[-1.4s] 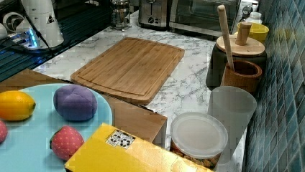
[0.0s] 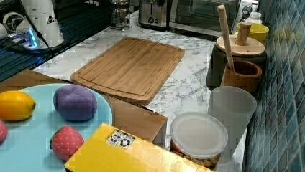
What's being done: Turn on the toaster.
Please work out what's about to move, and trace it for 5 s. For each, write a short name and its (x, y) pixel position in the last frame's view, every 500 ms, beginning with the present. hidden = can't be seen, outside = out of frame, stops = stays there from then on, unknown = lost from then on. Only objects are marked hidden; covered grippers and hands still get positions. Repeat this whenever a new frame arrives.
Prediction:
toaster lever: (152, 1) (152, 1) (152, 1) (152, 1) (152, 1) (152, 1) (152, 1) (152, 1) (151, 3) (151, 5) (151, 7)

